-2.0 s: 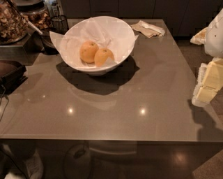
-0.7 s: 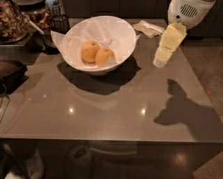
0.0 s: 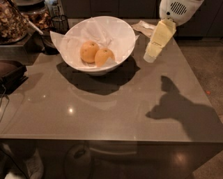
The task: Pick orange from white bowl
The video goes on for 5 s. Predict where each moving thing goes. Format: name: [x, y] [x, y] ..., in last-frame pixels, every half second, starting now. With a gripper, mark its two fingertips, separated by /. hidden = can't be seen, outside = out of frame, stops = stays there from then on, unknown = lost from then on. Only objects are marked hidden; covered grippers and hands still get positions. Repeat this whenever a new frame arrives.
robot gripper with yellow fingers: [148, 60]/[161, 29] [134, 60]/[146, 28] [128, 60]/[139, 30] [121, 60]/[132, 31] [111, 60]/[122, 32] [108, 60]/[119, 33] [105, 59]/[117, 34] [103, 59]/[116, 35] [102, 58]/[117, 35] [102, 58]/[117, 37] [101, 57]/[118, 39]

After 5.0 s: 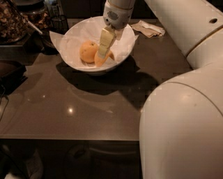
robot gripper with yellow fingers: [101, 57]/[118, 39] [99, 58]/[116, 41] [98, 59]/[116, 43] [97, 60]/[115, 45] [95, 61]/[114, 47] [95, 63]/[113, 49] [96, 64]/[114, 50] [96, 66]/[114, 52] [99, 68]/[113, 53] [100, 68]/[111, 53] [101, 67]/[111, 53]

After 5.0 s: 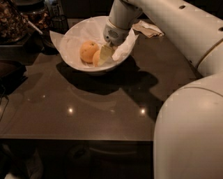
orange: [102, 59] [102, 59] [102, 59] [102, 59] [102, 59] [98, 60] stops
robot gripper with yellow fingers: [101, 67]/[111, 53] [100, 66]/[110, 52] [100, 66]/[110, 52] [100, 66]/[110, 52] [100, 66]/[110, 52] [97, 69]/[106, 52] [96, 67]/[106, 51] [92, 66]/[108, 50] [91, 65]/[111, 47] [90, 65]/[110, 48] [90, 66]/[109, 50]

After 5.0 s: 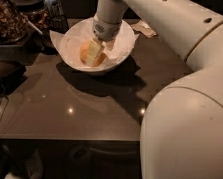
orange: [98, 58] [98, 58] [98, 58] [98, 58] [99, 57] [100, 56] [101, 53] [101, 52] [100, 50] [100, 50] [98, 53]
robot gripper with yellow fingers: [90, 66]/[109, 50] [91, 67]/[109, 54] [91, 68]/[108, 57] [91, 69]/[109, 58] [93, 69]/[109, 58] [93, 68]/[109, 57] [95, 65]/[108, 53] [95, 63]/[107, 51] [94, 62]/[106, 49] [93, 62]/[105, 48] [92, 65]/[104, 50]

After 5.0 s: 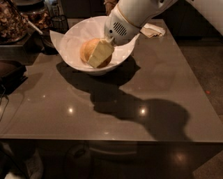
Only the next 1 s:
orange: [98, 53] [100, 55] [103, 59]
robot gripper with yellow fingers: [92, 65]/[104, 50] [92, 69]/[106, 52] [93, 75]/[108, 56]

